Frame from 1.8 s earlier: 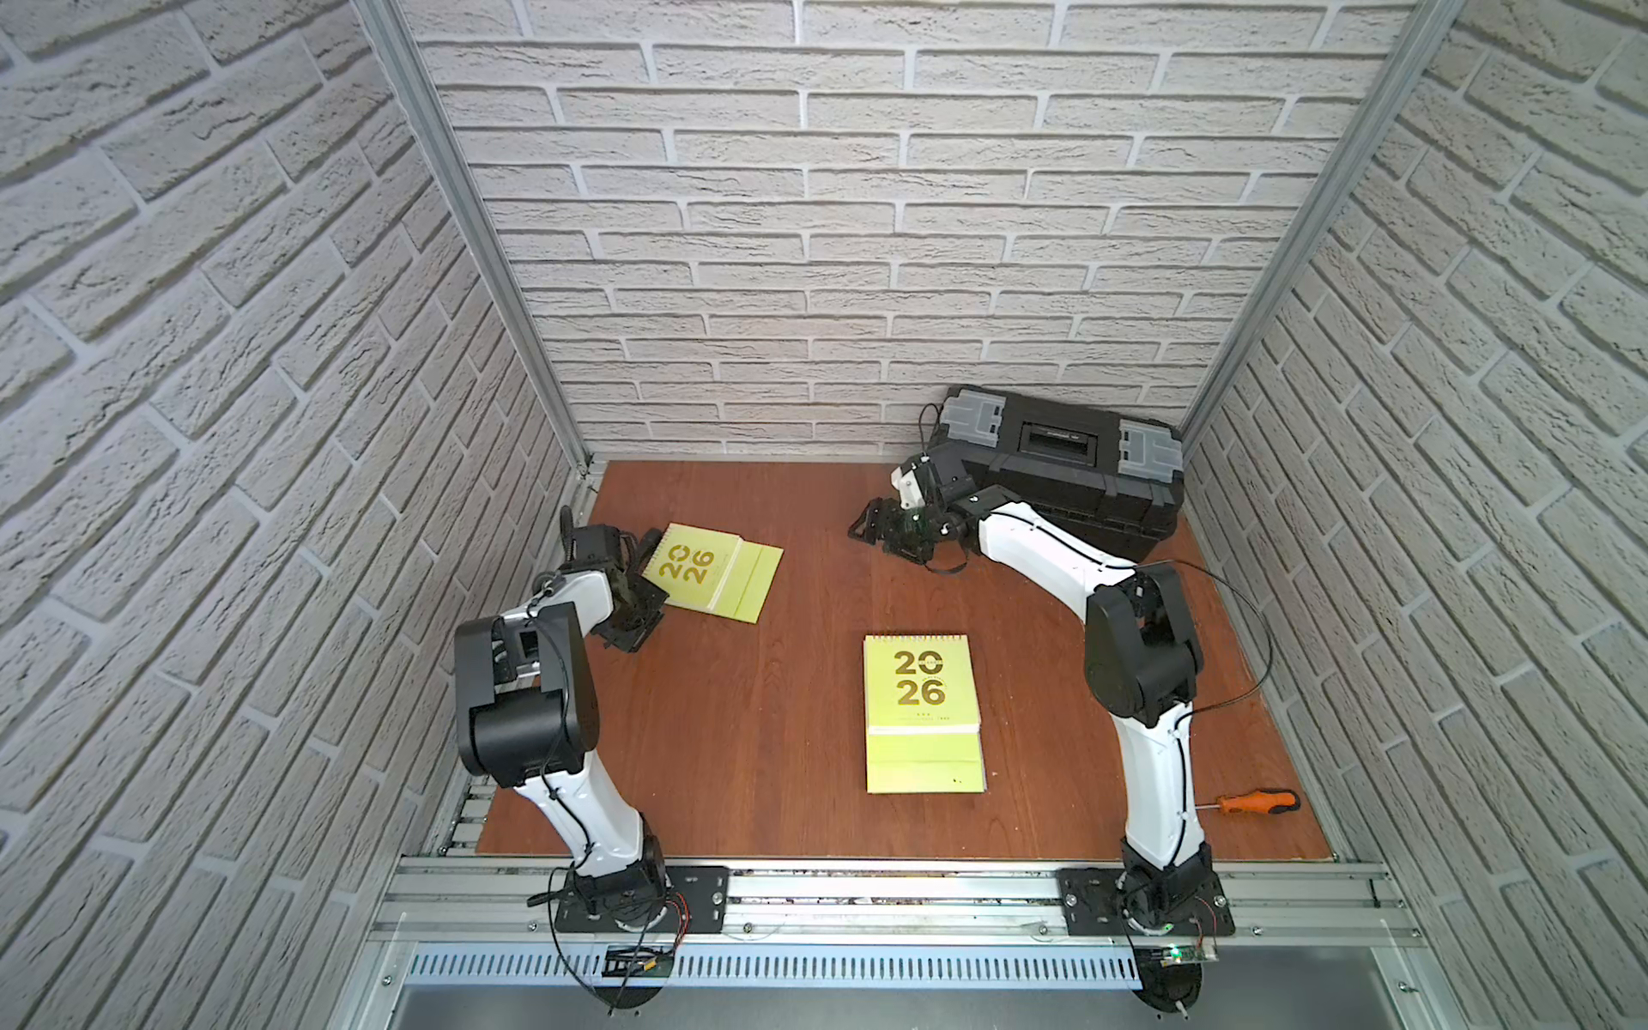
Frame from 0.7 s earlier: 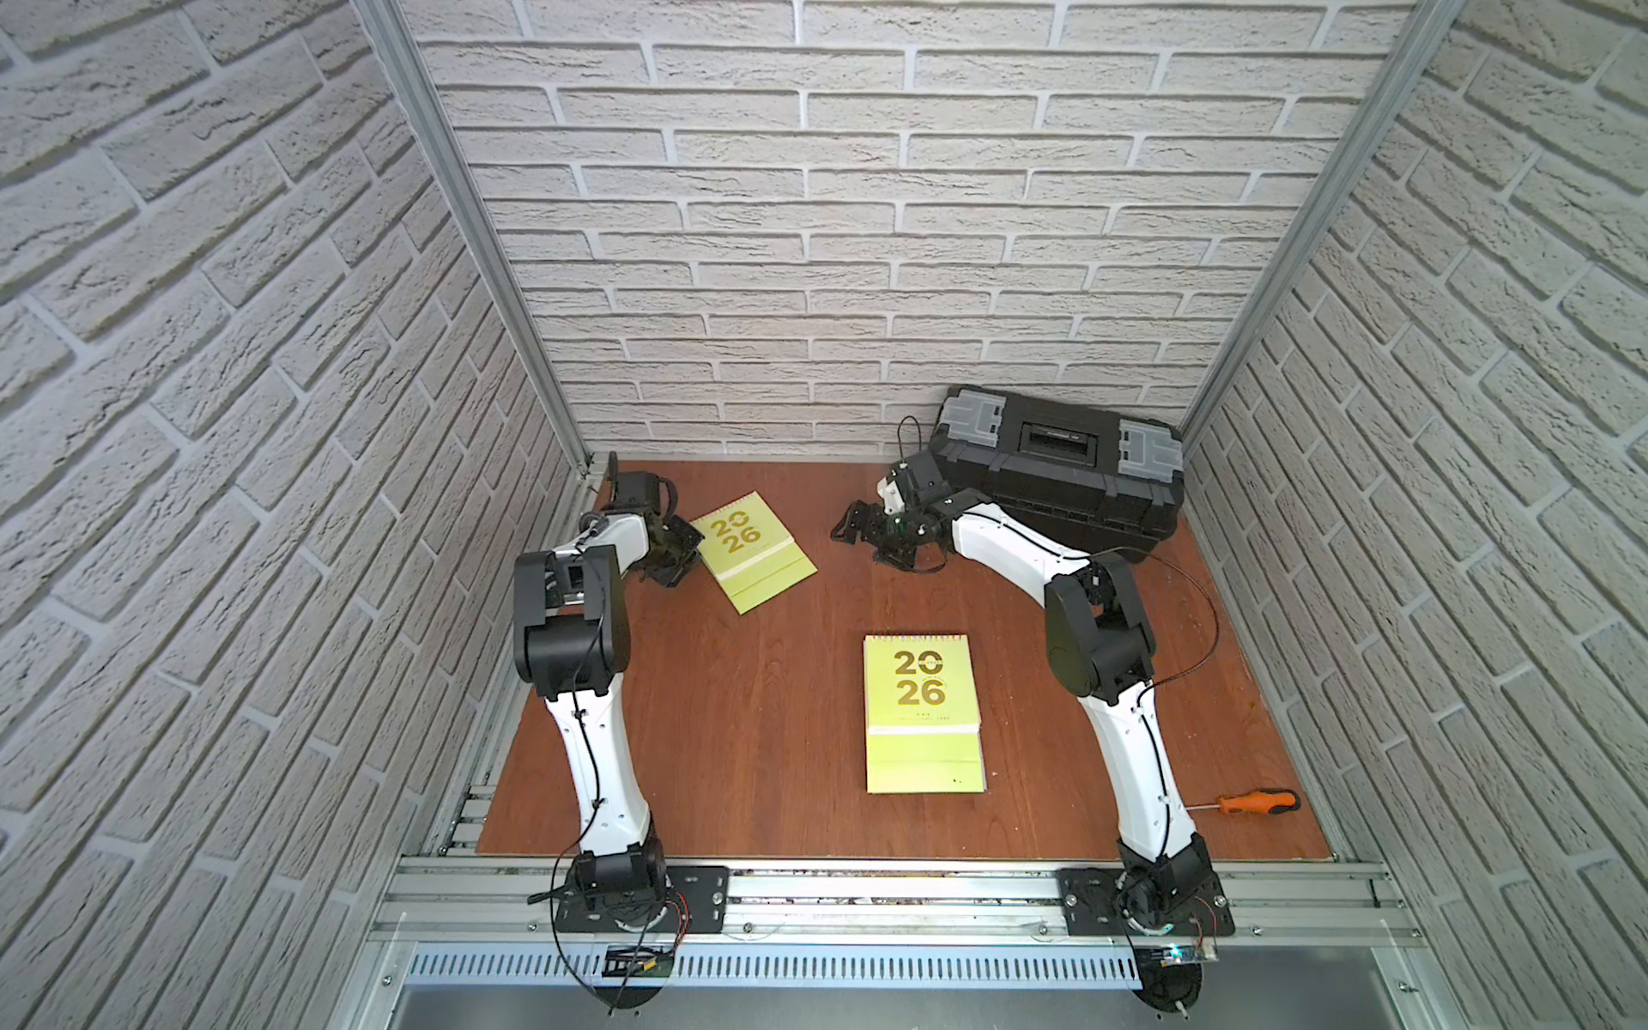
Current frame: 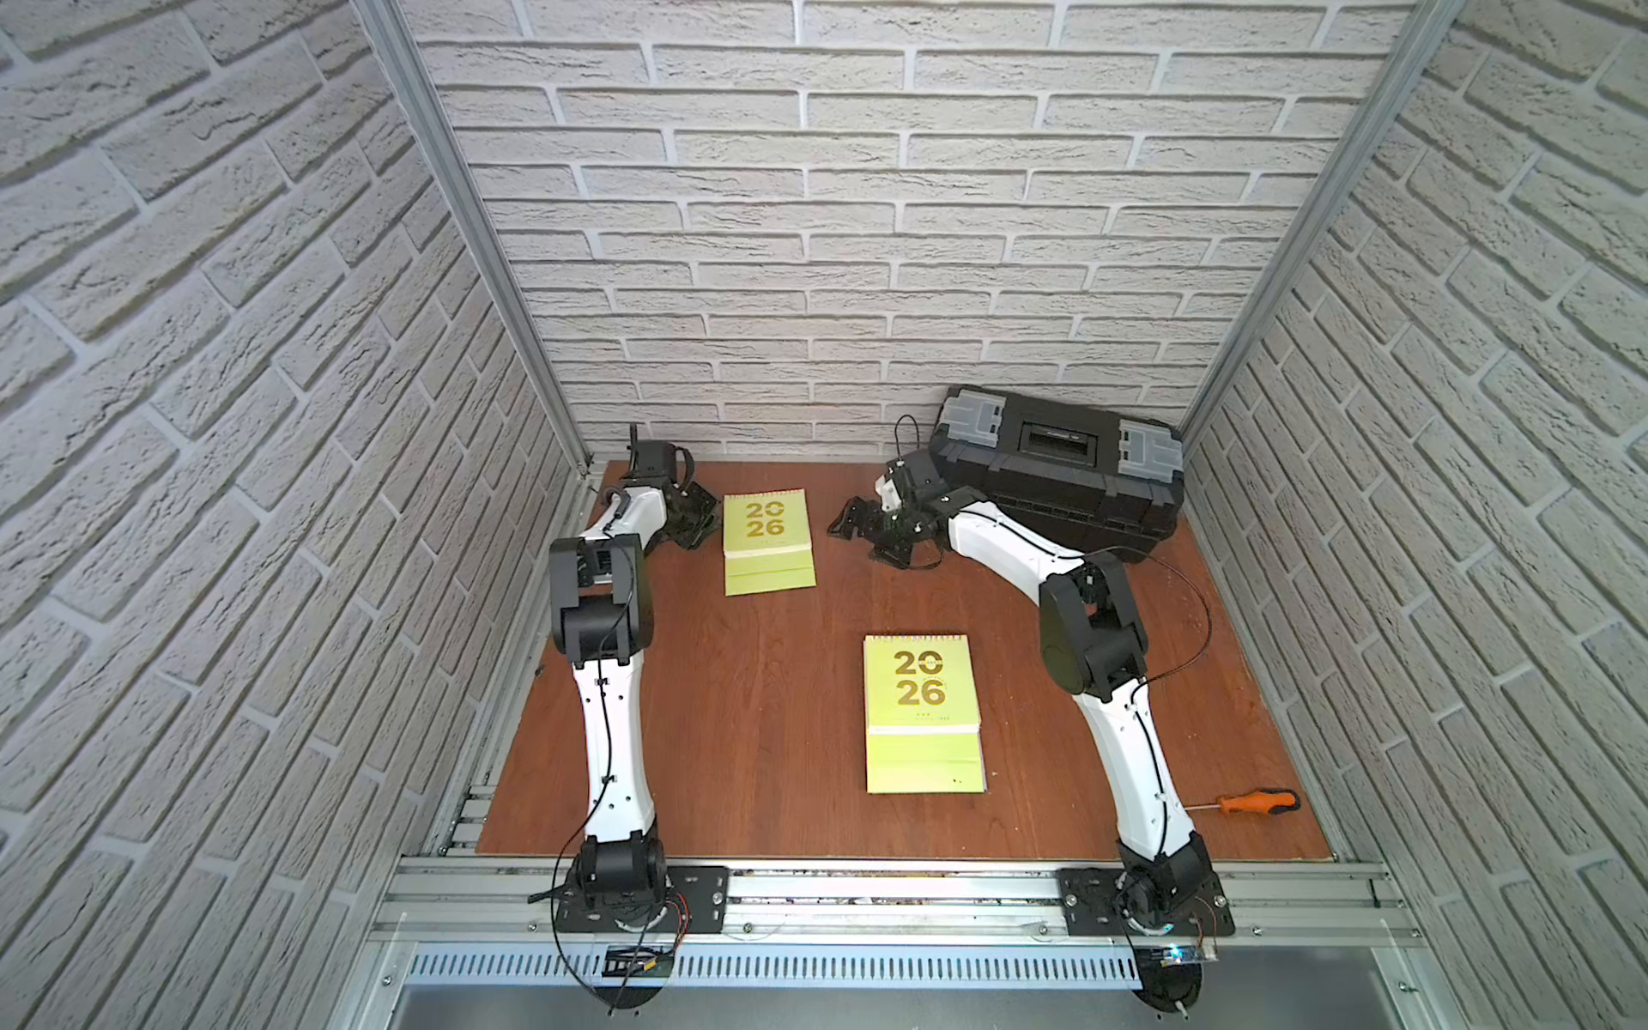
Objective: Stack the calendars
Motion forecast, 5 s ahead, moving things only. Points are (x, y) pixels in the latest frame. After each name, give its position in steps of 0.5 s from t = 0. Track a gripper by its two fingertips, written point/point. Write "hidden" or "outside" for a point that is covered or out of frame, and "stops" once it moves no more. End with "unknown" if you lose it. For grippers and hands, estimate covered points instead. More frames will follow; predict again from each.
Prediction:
yellow 2026 calendar: (767, 541) (783, 543) (794, 548) (794, 548) (795, 551) (802, 547) (810, 544) (813, 542) (821, 545) (850, 559) (888, 596)
robot's left gripper: (724, 522)/(724, 522) (750, 517)/(751, 516) (762, 525)/(763, 524) (764, 529)/(765, 528) (765, 531)/(766, 530) (765, 542)/(765, 541) (770, 552)/(771, 551) (774, 557)/(775, 556) (775, 574)/(776, 572) (804, 567)/(806, 565) (823, 587)/(825, 585)
robot's right gripper: (831, 530)/(869, 552) (827, 538)/(864, 564) (817, 529)/(851, 560) (806, 522)/(835, 555) (807, 527)/(827, 552) (818, 523)/(831, 542) (822, 515)/(831, 529) (827, 514)/(831, 520) (836, 524)/(839, 528) (869, 524)/(872, 528) (903, 563)/(907, 567)

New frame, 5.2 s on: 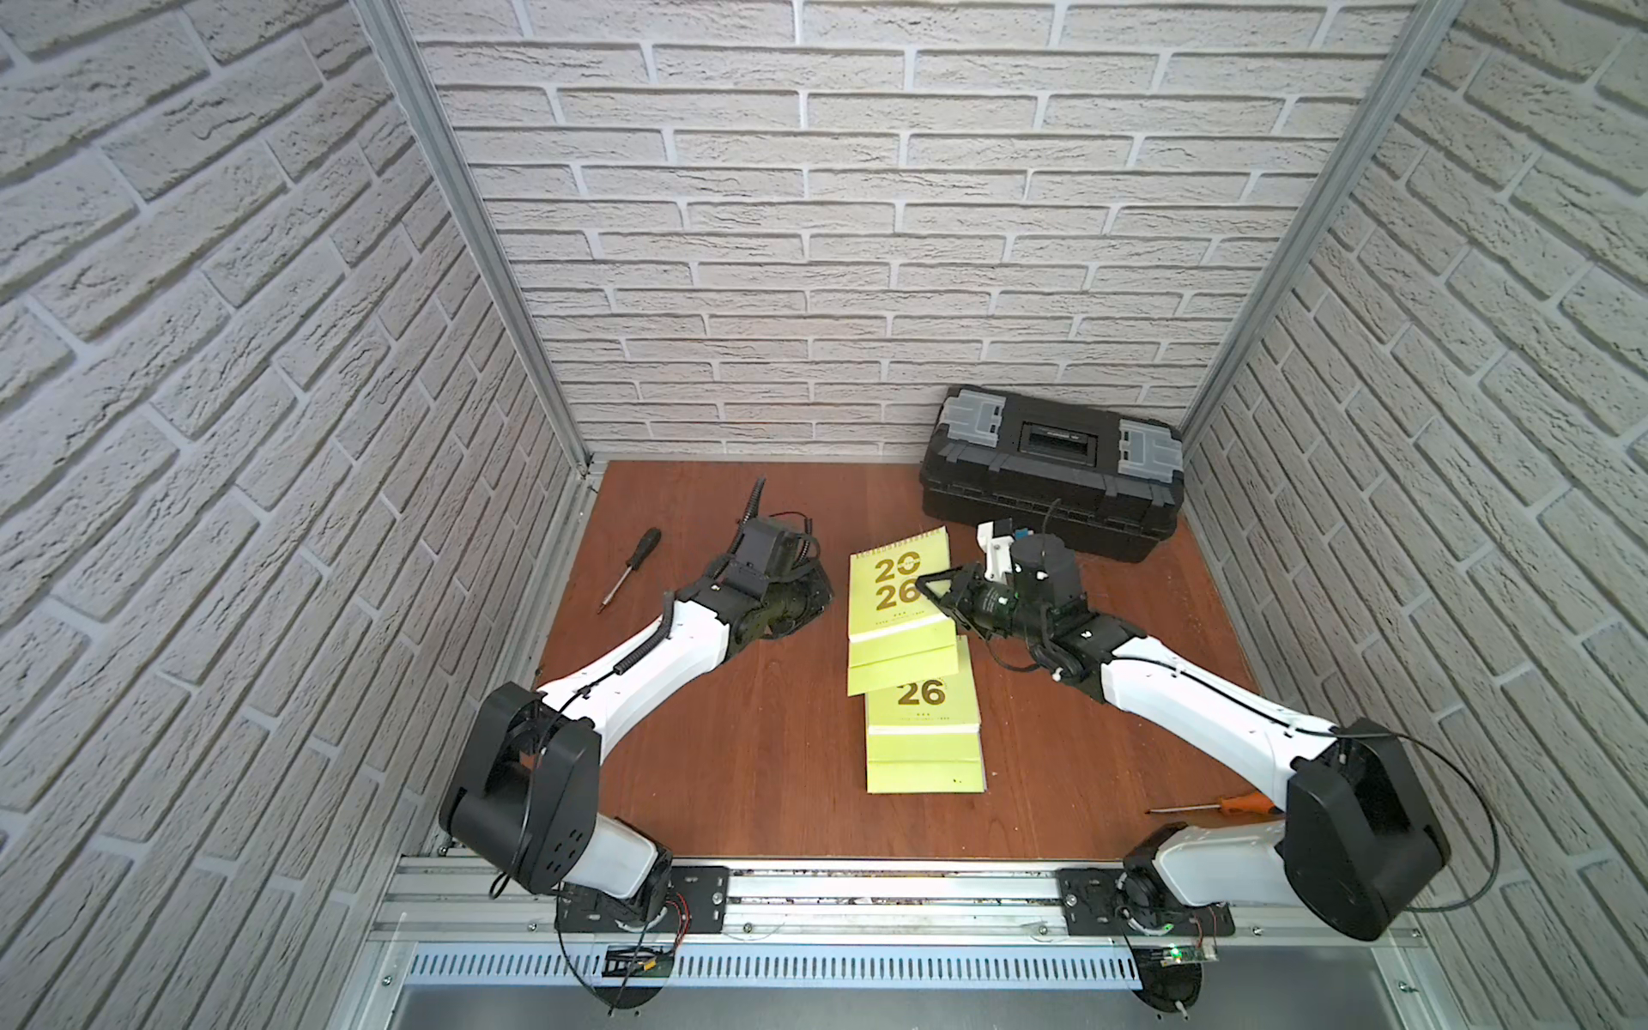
yellow 2026 calendar: (901, 613) (935, 664) (942, 700) (937, 699) (931, 698) (927, 701) (927, 703) stops
robot's left gripper: (830, 594)/(832, 592) (834, 629)/(836, 628) (840, 656)/(842, 655) (852, 665)/(854, 664) stops
robot's right gripper: (918, 582)/(921, 586) (949, 634)/(953, 638) (958, 668)/(961, 671) (953, 670)/(955, 673) (946, 668)/(948, 671) (939, 671)/(941, 674) (939, 675)/(941, 678) (942, 677)/(946, 681) (946, 678)/(953, 683) stops

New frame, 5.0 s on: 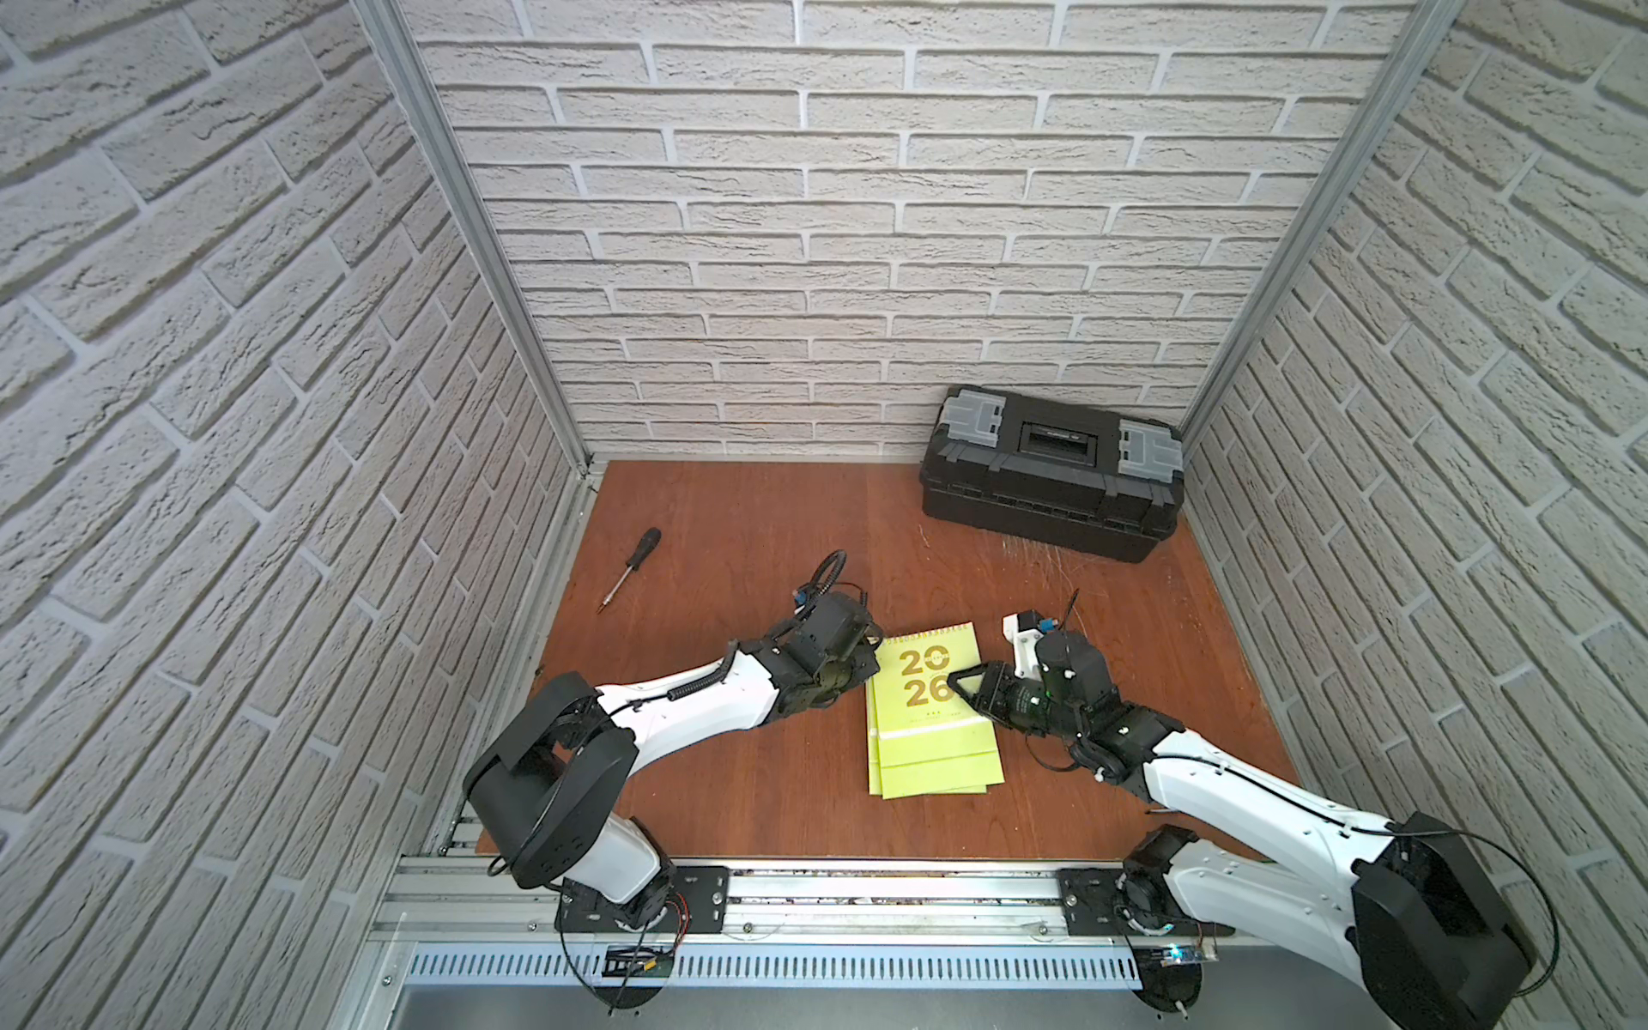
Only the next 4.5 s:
robot's left gripper: (862, 659)/(864, 658) (862, 659)/(864, 658) (862, 659)/(864, 658) (862, 659)/(864, 658) (841, 642)/(842, 641) (772, 635)/(798, 618) (692, 631)/(744, 595) (613, 616)/(679, 600) (613, 623)/(675, 613) (618, 605)/(680, 597)
robot's right gripper: (948, 681)/(960, 687) (955, 683)/(970, 691) (960, 687)/(977, 695) (957, 685)/(976, 693) (967, 674)/(993, 684) (978, 663)/(1030, 676) (1035, 616)/(1094, 638) (1090, 587)/(1155, 609) (1092, 601)/(1158, 617) (1063, 588)/(1126, 596)

